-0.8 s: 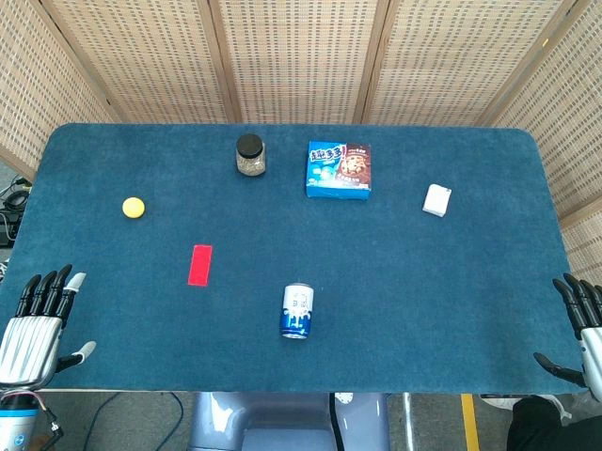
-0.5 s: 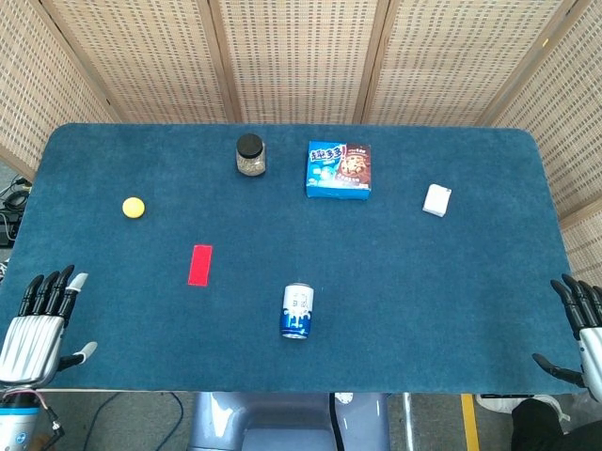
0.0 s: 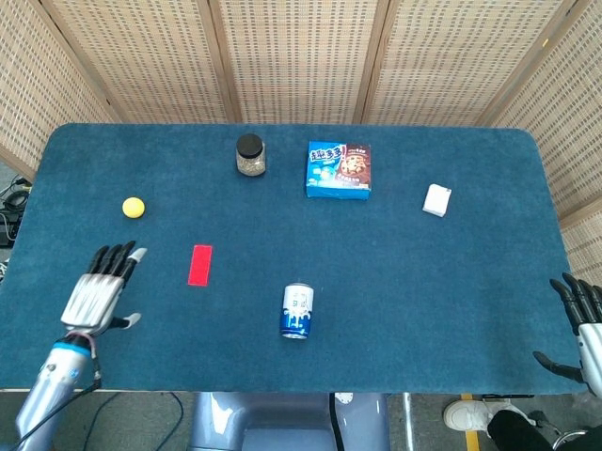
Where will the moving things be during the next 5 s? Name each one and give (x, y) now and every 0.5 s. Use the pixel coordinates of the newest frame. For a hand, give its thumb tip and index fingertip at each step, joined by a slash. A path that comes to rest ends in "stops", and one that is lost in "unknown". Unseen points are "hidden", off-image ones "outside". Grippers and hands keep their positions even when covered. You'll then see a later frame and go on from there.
left robot hand: (139, 316)/(145, 250) (160, 301)/(163, 256) (178, 289)/(180, 262) (187, 289)/(188, 265) (189, 286)/(189, 263) (193, 282)/(193, 259) (197, 274)/(197, 252) (188, 285)/(189, 266) (188, 286)/(189, 271) (190, 287)/(191, 271) (191, 281)/(193, 271)

